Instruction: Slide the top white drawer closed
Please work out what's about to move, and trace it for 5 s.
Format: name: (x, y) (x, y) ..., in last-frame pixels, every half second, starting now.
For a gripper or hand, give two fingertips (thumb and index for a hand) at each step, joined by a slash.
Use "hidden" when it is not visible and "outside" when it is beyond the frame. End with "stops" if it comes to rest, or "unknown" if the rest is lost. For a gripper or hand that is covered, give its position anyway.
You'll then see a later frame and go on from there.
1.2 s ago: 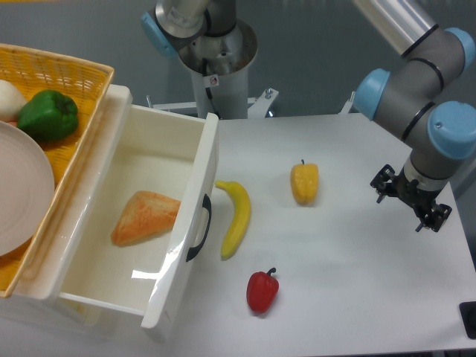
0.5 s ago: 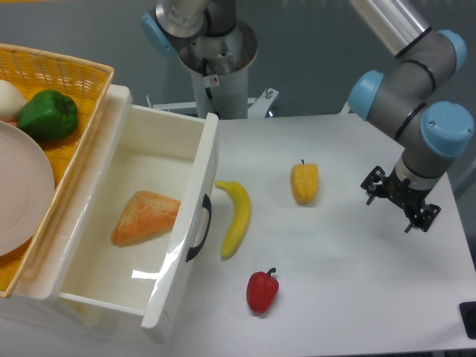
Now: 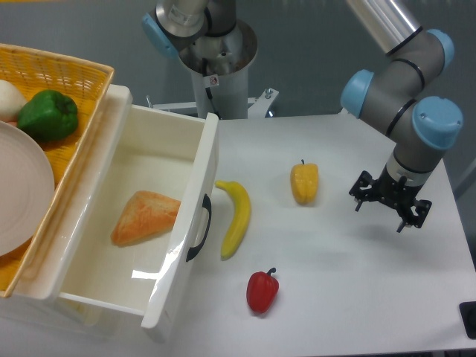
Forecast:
white drawer with black handle: (141, 214) (141, 214) (141, 214) (141, 214) (141, 214) (141, 214) (141, 214) (138, 214) (136, 214) (130, 214) (123, 214)
triangular pastry: (145, 217) (145, 217) (145, 217) (145, 217) (145, 217) (145, 217) (145, 217) (142, 216) (138, 215) (131, 213) (119, 211)
gripper: (398, 227)/(360, 208) (383, 232)/(349, 221) (341, 243)/(335, 242) (311, 242)/(311, 242) (281, 236)/(280, 236) (247, 234)/(247, 234) (230, 231)/(229, 231) (216, 231)/(214, 230) (205, 231)/(203, 230) (195, 226)/(193, 225) (185, 226)/(182, 224)

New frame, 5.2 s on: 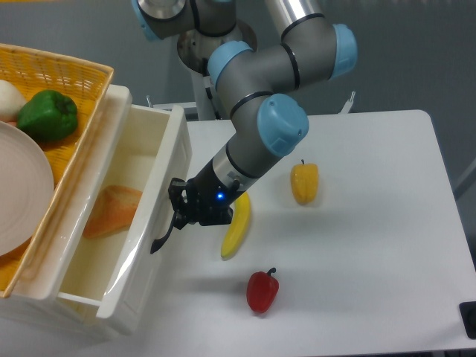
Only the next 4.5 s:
white drawer with black handle: (120, 213) (113, 213) (109, 212) (106, 211) (103, 211) (103, 211) (103, 211) (103, 211) (123, 214) (138, 214)
triangular pastry: (115, 210) (100, 208) (89, 206) hidden hidden hidden hidden hidden (118, 212) (141, 215)
human hand: outside outside outside outside outside outside outside (146, 218)/(131, 225) (187, 210)/(173, 227) (199, 202)/(219, 189)
gripper: (180, 225)/(177, 224) (166, 224)/(162, 222) (154, 222)/(151, 220) (146, 219)/(141, 216) (139, 219)/(134, 216) (138, 220)/(133, 217) (181, 224)/(171, 219) (271, 220)/(247, 212) (352, 199)/(313, 187) (399, 186)/(362, 168)

